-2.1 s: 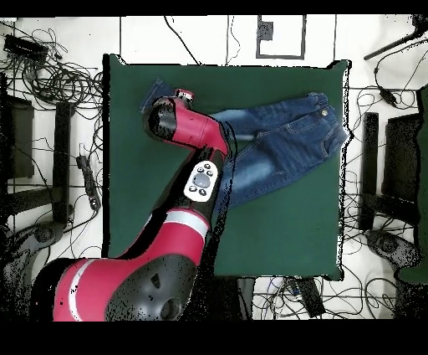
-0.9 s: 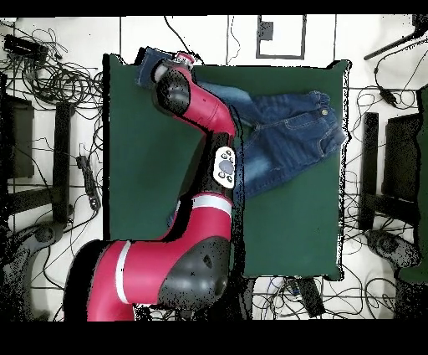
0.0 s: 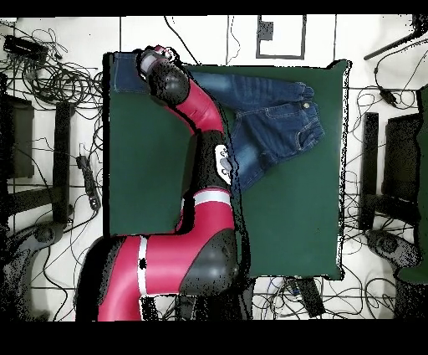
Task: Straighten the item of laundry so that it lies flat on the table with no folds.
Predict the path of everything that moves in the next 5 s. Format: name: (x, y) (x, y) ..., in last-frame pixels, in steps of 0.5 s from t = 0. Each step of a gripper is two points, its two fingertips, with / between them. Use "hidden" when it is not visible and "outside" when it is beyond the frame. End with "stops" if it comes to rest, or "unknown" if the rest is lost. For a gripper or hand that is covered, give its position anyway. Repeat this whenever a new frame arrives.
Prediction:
gripper: (148, 56)/(148, 56) (148, 61)/(147, 63) (150, 59)/(144, 72) (163, 57)/(157, 71) (204, 43)/(197, 59) (256, 45)/(248, 63) (292, 83)/(285, 99) (308, 113)/(300, 129) (342, 120)/(333, 136) (370, 117)/(364, 135) (349, 112)/(343, 129)

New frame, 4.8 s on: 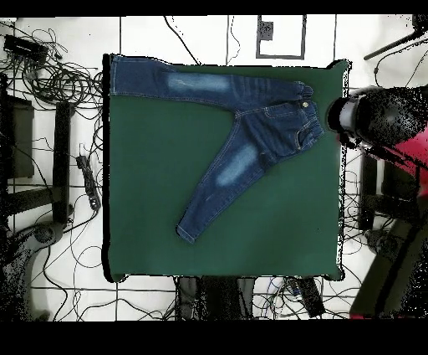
gripper: (359, 117)/(354, 134) (335, 103)/(329, 121) (328, 101)/(322, 119) (326, 107)/(320, 124) (319, 109)/(313, 126) (305, 113)/(300, 129) (296, 123)/(292, 138) (292, 127)/(288, 141) (296, 126)/(292, 140) (313, 125)/(309, 139) (318, 129)/(313, 142)

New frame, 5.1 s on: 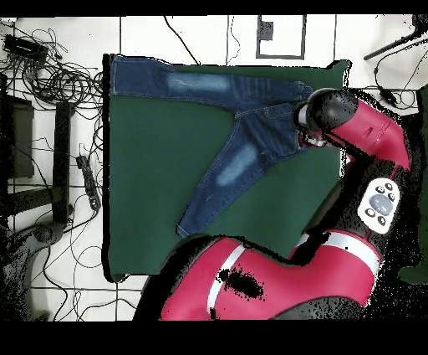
gripper: (317, 129)/(313, 143) (312, 129)/(308, 142) (308, 122)/(304, 135) (306, 121)/(302, 133) (310, 121)/(306, 134) (309, 119)/(305, 131) (309, 120)/(308, 125) (309, 121)/(309, 121) (309, 124)/(308, 125) (307, 139)/(306, 140) (310, 141)/(309, 142)

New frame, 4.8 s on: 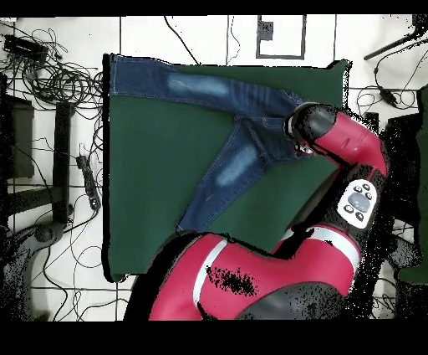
gripper: (309, 142)/(309, 142) (310, 143)/(310, 143) (311, 142)/(308, 149) (311, 141)/(307, 153) (313, 138)/(309, 151) (329, 125)/(324, 139) (321, 105)/(315, 120) (302, 88)/(297, 103) (286, 82)/(281, 98) (264, 90)/(258, 106) (245, 113)/(240, 127)

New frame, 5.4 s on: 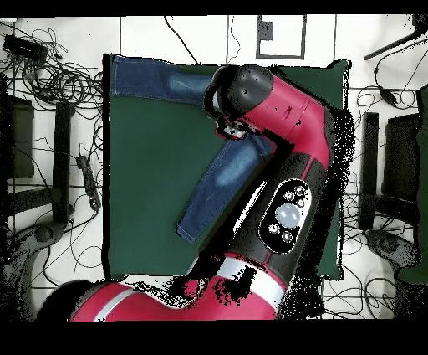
gripper: (240, 121)/(234, 136) (240, 128)/(234, 143) (242, 128)/(236, 143) (246, 129)/(240, 144) (236, 132)/(230, 147) (224, 132)/(218, 146) (221, 135)/(215, 149) (219, 147)/(213, 160) (220, 155)/(213, 168) (212, 159)/(205, 172) (196, 159)/(189, 171)

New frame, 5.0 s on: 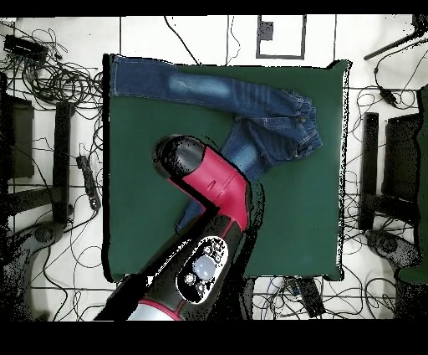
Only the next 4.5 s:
gripper: (195, 158)/(188, 171) (198, 161)/(191, 174) (202, 172)/(195, 184) (202, 181)/(194, 192) (196, 183)/(188, 195) (192, 182)/(184, 193) (183, 191)/(176, 202) (188, 207)/(179, 217) (194, 217)/(186, 227) (205, 216)/(197, 226)

